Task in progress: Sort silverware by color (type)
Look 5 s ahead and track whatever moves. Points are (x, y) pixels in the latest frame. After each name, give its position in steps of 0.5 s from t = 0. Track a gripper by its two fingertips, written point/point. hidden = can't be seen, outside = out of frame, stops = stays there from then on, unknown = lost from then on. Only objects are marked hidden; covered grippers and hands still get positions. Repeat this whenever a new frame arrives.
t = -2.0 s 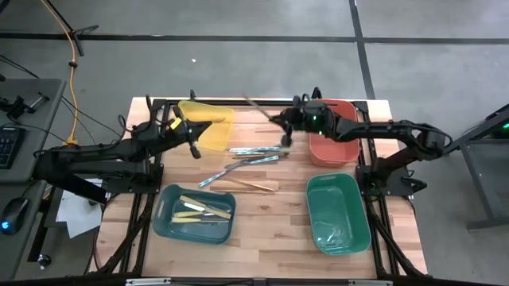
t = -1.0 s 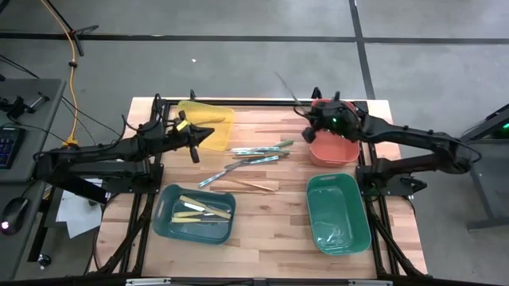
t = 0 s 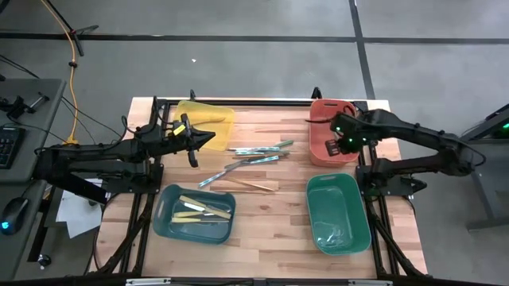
green-handled knife: (333, 130) (328, 134) (324, 138) stops
robot's right gripper: (342, 151)/(342, 151) (341, 151)/(341, 151) (337, 150)/(338, 149) (336, 149)/(339, 148) (334, 151)/(342, 146) (310, 128)/(316, 123) (271, 154)/(272, 145) (262, 168)/(262, 159) stops

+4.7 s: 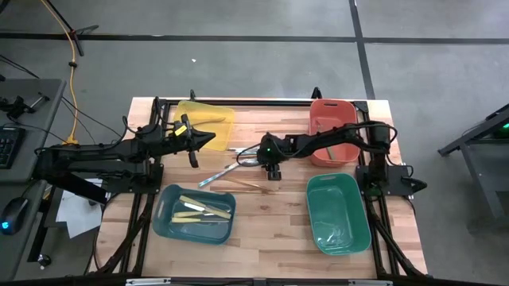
knife with teal patterned handle: (252, 162) (252, 164) (252, 164) (253, 165) (256, 165) (262, 166) (274, 175) (290, 188) (320, 209) (337, 202) (340, 206)
robot's right gripper: (261, 166)/(261, 159) (263, 168)/(263, 163) (264, 168)/(264, 166) (264, 168)/(264, 168) (266, 167)/(266, 167) (271, 165)/(271, 164) (275, 169)/(275, 168) (306, 193)/(306, 193) (341, 219)/(341, 219) (353, 209)/(353, 209) (354, 213)/(354, 213)

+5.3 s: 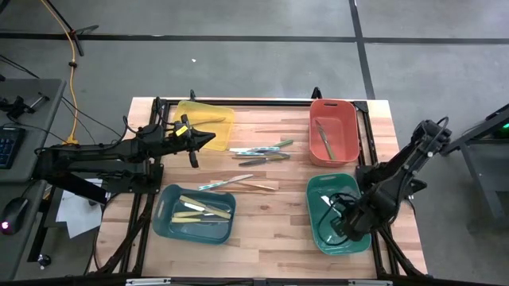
knife with teal patterned handle: (337, 214) (333, 215) (329, 217) (326, 218) stops
robot's left gripper: (216, 135)/(216, 135) (216, 134)/(216, 134) (216, 134)/(216, 134) (216, 134)/(216, 134) (216, 134)/(216, 134) (216, 134)/(216, 134) (216, 134)/(216, 134) (219, 137)/(219, 137) (222, 137)/(222, 137) (222, 137)/(222, 137) (230, 140)/(230, 141)
robot's right gripper: (347, 220)/(348, 219) (342, 223)/(342, 223) (343, 225)/(345, 224) (343, 226)/(346, 224) (320, 216)/(322, 214) (278, 175)/(280, 172) (260, 152)/(261, 149) (256, 146)/(256, 143) stops

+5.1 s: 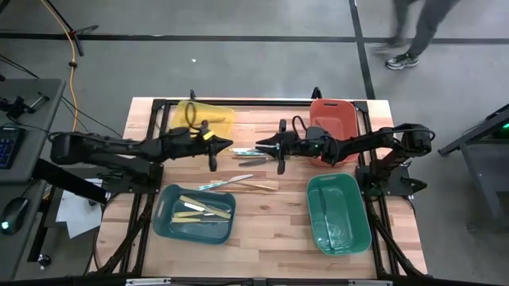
robot's left gripper: (233, 142)/(233, 143) (250, 152)/(251, 156) (253, 154)/(253, 158) (251, 156)/(252, 160) (249, 157)/(250, 161) (247, 157)/(248, 161) (245, 157)/(246, 161) (245, 159)/(245, 159) (245, 160)/(245, 160) (241, 155)/(242, 155) (239, 158)/(239, 158)

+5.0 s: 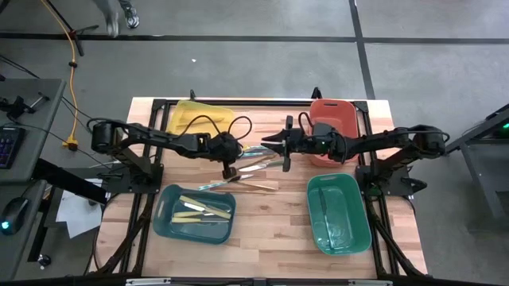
wooden knife: (254, 163) (254, 163) (254, 164) (254, 164) (253, 164) (253, 164) (253, 164) (251, 164) (251, 164) (246, 160) (249, 145)
robot's left gripper: (239, 158)/(239, 158) (242, 164)/(242, 168) (238, 162)/(239, 169) (238, 161)/(239, 168) (233, 166)/(234, 172) (238, 168)/(238, 173) (237, 164)/(237, 169) (232, 163)/(232, 168) (230, 168)/(230, 168) (229, 160)/(229, 160) (230, 148)/(230, 148)
robot's right gripper: (262, 143)/(262, 140) (269, 143)/(269, 140) stops

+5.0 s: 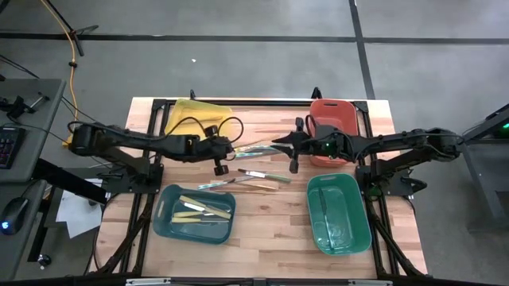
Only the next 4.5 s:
wooden knife: (249, 145) (243, 142) (237, 140) (235, 139) (233, 138) (233, 135) (222, 120) (208, 109) (202, 119) (200, 129)
robot's left gripper: (230, 148)/(230, 148) (221, 141)/(221, 141) (220, 145)/(220, 145) (221, 145)/(221, 145) (221, 144)/(221, 144) (221, 143)/(221, 143) (213, 126)/(213, 126) (188, 122)/(188, 122) (181, 135)/(181, 135) (182, 138)/(182, 138)

